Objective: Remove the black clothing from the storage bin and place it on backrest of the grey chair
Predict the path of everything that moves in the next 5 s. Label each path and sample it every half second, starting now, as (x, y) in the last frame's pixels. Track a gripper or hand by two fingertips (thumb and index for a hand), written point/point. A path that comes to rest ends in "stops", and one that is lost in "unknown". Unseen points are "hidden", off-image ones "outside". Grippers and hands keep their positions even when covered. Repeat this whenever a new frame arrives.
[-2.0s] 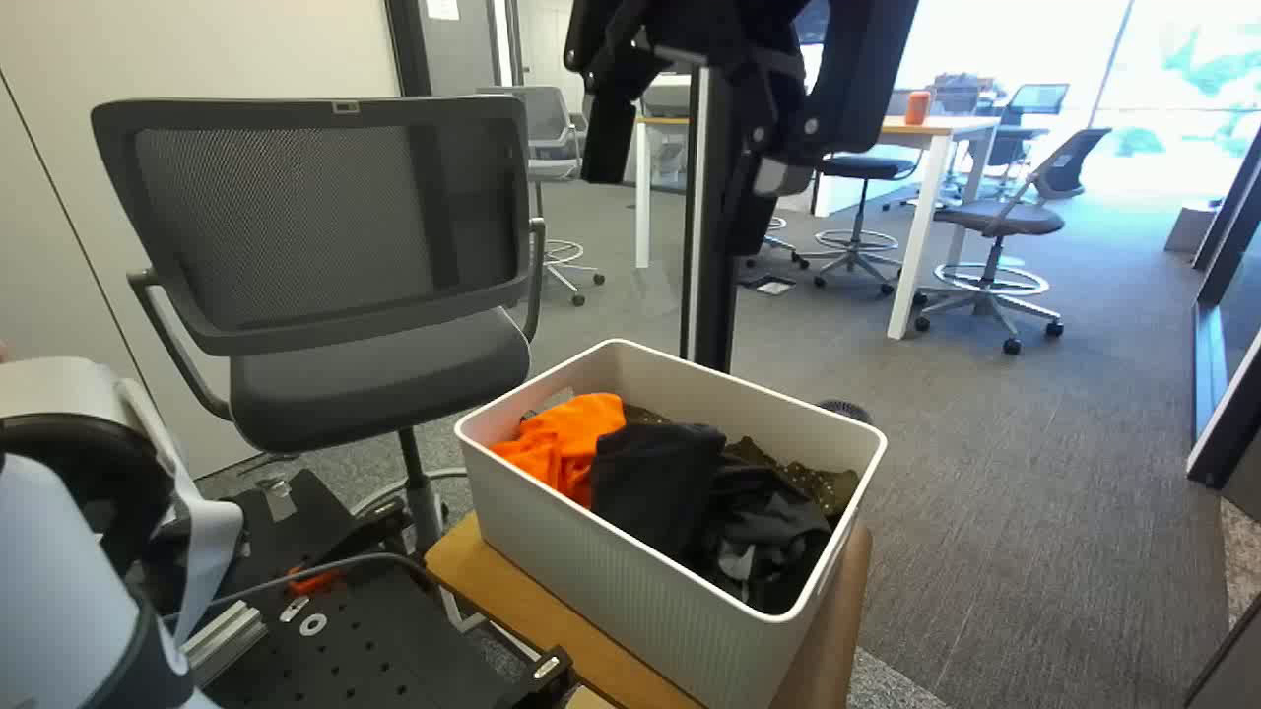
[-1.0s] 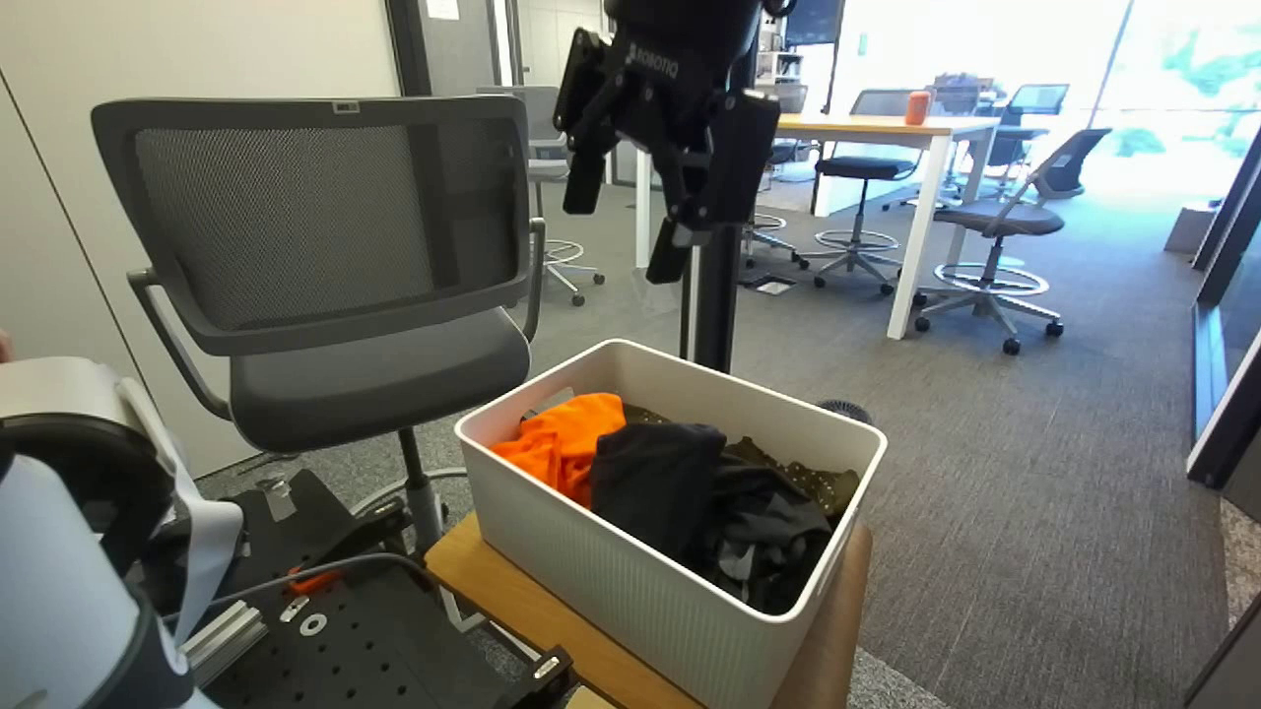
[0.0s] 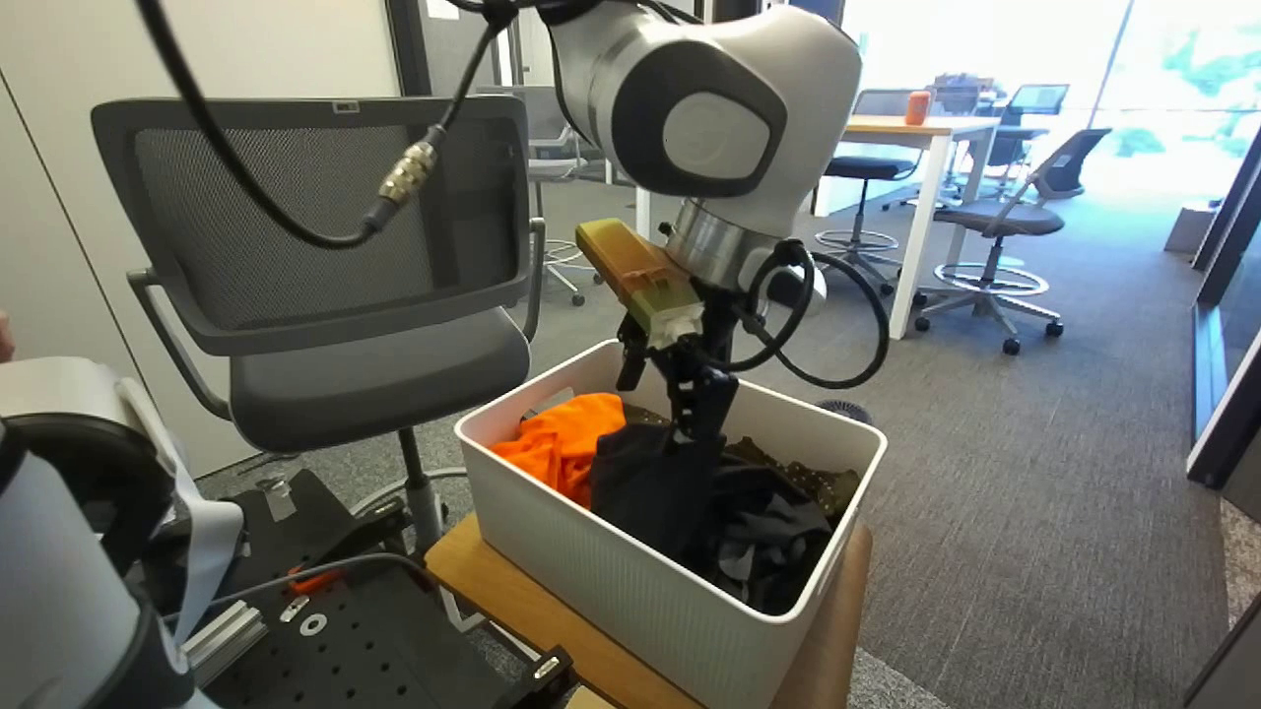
black clothing: (688, 500) (688, 500) (688, 500) (690, 485) (685, 456) (639, 333) (593, 210) (502, 141) (429, 150) (426, 159) (429, 173)
hand on the left: outside outside outside outside outside outside outside (1062, 122)/(1048, 140) (932, 106)/(924, 116) outside outside
gripper: (668, 453)/(626, 394) (693, 470)/(652, 416) (692, 474)/(673, 447) (692, 456)/(688, 449) (723, 342)/(715, 336) (722, 164)/(712, 162) outside outside outside (425, 25)/(417, 26) (441, 83)/(433, 84)

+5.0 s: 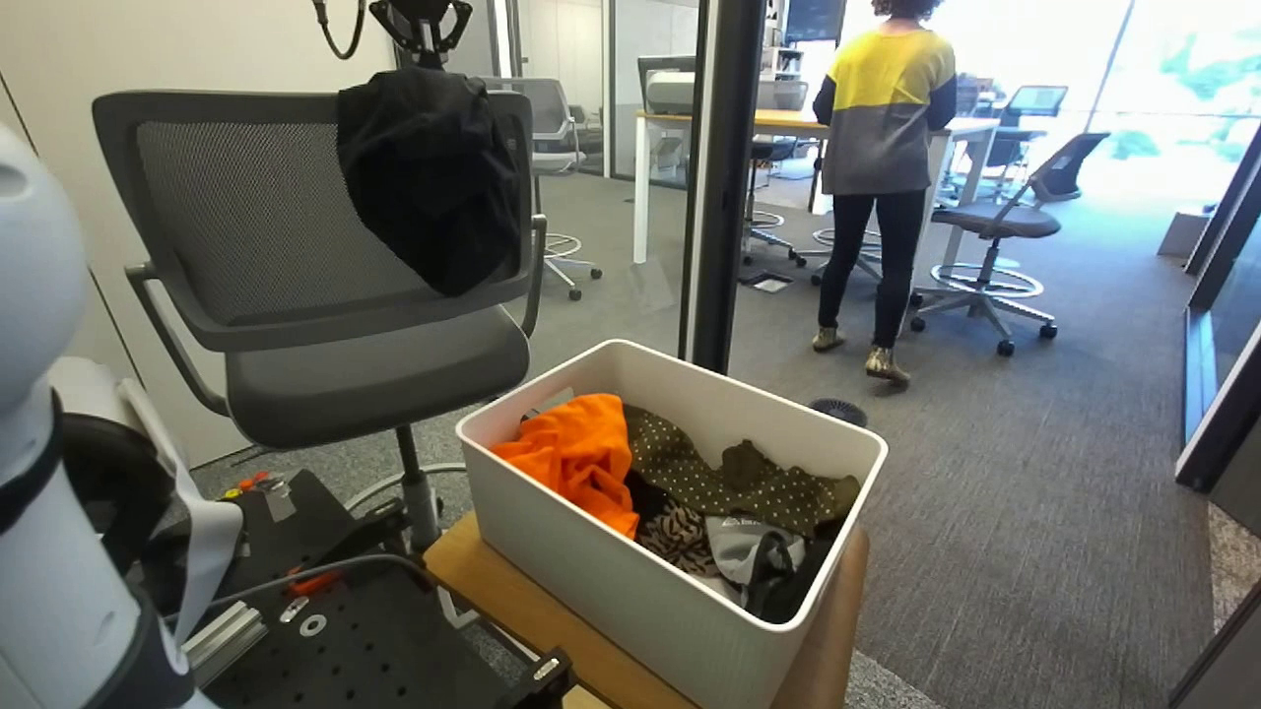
orange cup: hidden (995, 105) (1141, 140) hidden hidden hidden hidden hidden hidden hidden hidden
hand on the left: outside (994, 92)/(1009, 93) (1137, 118)/(1158, 122) outside outside outside outside outside outside outside outside
hand on the right: outside (1003, 96)/(1015, 101) (1149, 126)/(1164, 134) outside outside outside outside outside outside outside outside
gripper: (441, 83)/(433, 84) (457, 105)/(423, 104) (474, 79)/(406, 76) (470, 73)/(400, 65) (445, 31)/(367, 15) outside outside outside outside outside (539, 70)/(451, 86)

